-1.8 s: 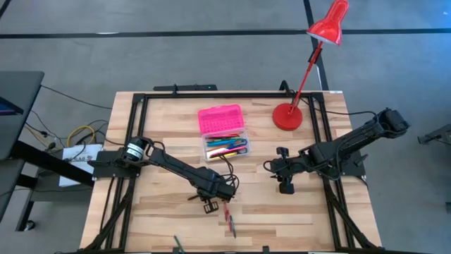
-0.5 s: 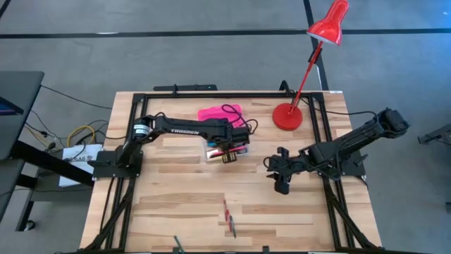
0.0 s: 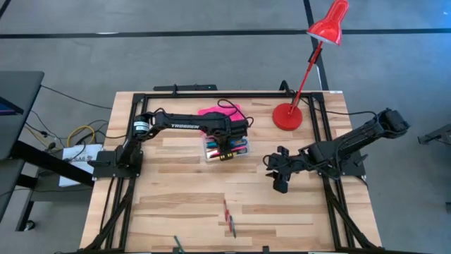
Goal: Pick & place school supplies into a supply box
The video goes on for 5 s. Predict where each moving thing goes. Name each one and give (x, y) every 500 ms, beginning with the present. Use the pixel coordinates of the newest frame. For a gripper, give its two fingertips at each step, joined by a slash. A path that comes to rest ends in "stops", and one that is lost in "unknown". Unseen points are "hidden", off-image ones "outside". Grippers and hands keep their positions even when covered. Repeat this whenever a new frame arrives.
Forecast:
pink-red crayon: (225, 210) (225, 210) (225, 210) (225, 210) (225, 210) (225, 210) (225, 210) (224, 211) (223, 211) (223, 204) (227, 190)
robot's left gripper: (224, 141)/(225, 147) (219, 137)/(222, 144) (195, 157)/(200, 164) (185, 178)/(192, 183) (184, 181)/(190, 185) (184, 183)/(190, 187) (184, 183)/(190, 187) (184, 184)/(190, 188) (184, 183)/(190, 188) (183, 183)/(190, 188) (181, 179)/(187, 184)
robot's right gripper: (266, 175)/(267, 171) (260, 179)/(259, 174) (247, 188)/(244, 183) (239, 205)/(234, 202) (231, 209)/(226, 206) (228, 210)/(223, 208) (227, 204)/(222, 202) (227, 205)/(223, 202) (227, 205)/(224, 203) (227, 197)/(226, 197) (235, 184)/(235, 184)

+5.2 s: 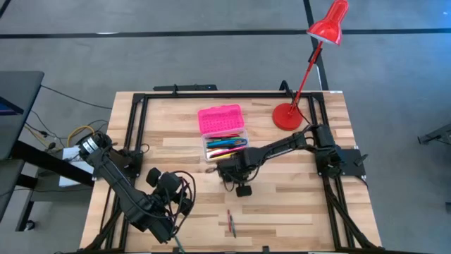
robot's left gripper: (182, 177)/(188, 183) (185, 173)/(191, 179) (185, 171)/(191, 178) (180, 184)/(186, 189) (185, 237)/(191, 239) (186, 252)/(188, 252) (202, 253)/(203, 253) (189, 243)/(190, 243) (186, 243)/(186, 243) (172, 248)/(172, 248) (176, 242)/(175, 244)
robot's right gripper: (236, 180)/(236, 180) (235, 149)/(235, 149) (234, 143)/(234, 142) (238, 144)/(238, 139) (233, 146)/(233, 140) (242, 145)/(241, 139) (246, 145)/(245, 139) (246, 150)/(245, 144) (246, 153)/(245, 147) (248, 158)/(247, 152) (248, 162)/(247, 156)

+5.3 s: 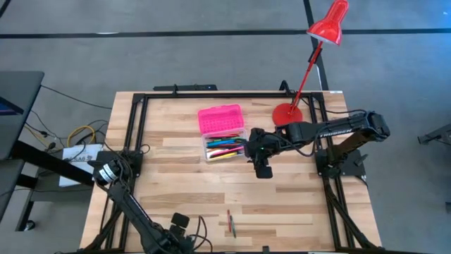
robot's left gripper: (179, 237)/(176, 244) (179, 237)/(175, 245) (180, 237)/(177, 243) (182, 230)/(182, 231) (185, 219)/(186, 220) (188, 213)/(191, 213) (191, 207)/(193, 208) (198, 202)/(199, 204) (211, 208)/(210, 210) (223, 214)/(222, 215) (231, 219)/(230, 221)

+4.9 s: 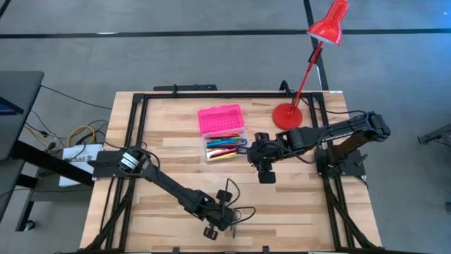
red crayon: (229, 221) (234, 224) (240, 227) stops
dark green crayon: (233, 226) (245, 231) (257, 235) (264, 238) stops
robot's left gripper: (228, 218)/(228, 219) (222, 213)/(222, 214) (208, 209)/(207, 210) (208, 206)/(207, 207) (192, 212)/(191, 214) (187, 215)/(186, 217) (203, 220)/(201, 222) (197, 225)/(195, 227) (195, 223)/(193, 225) (191, 225)/(189, 226) (190, 221)/(190, 222)
robot's right gripper: (252, 166)/(252, 160) (253, 165)/(252, 160) (258, 170)/(257, 164) (279, 208)/(275, 203) (276, 218)/(273, 212) (272, 213)/(270, 207) stops

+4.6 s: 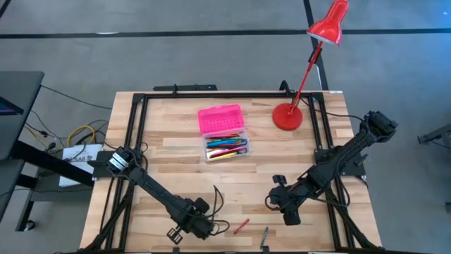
robot's left gripper: (190, 225)/(190, 226) (190, 221)/(190, 221) (187, 218)/(187, 218) (190, 214)/(190, 214) (198, 214)/(198, 214) (219, 206)/(219, 206) (229, 189)/(229, 189) (237, 167)/(236, 175) (234, 169)/(233, 174) (222, 175)/(222, 176) (221, 175)/(221, 178)

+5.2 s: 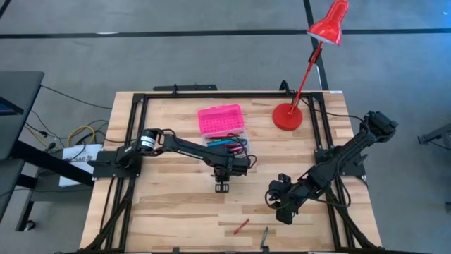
robot's left gripper: (222, 176)/(222, 178) (220, 178)/(220, 179) (226, 172)/(226, 173) (224, 142)/(224, 143) (225, 138)/(225, 140) (221, 137)/(222, 143) (217, 143)/(218, 149) (208, 148)/(209, 154) (206, 154)/(208, 160) stops
robot's right gripper: (269, 207)/(270, 201) (269, 206)/(269, 200) (268, 204)/(268, 199) (268, 204)/(268, 199) (268, 204)/(268, 199) (267, 205)/(268, 199) (262, 212)/(261, 205) (249, 225)/(246, 219) (243, 229)/(240, 224) (244, 229)/(241, 223) (247, 222)/(247, 221)

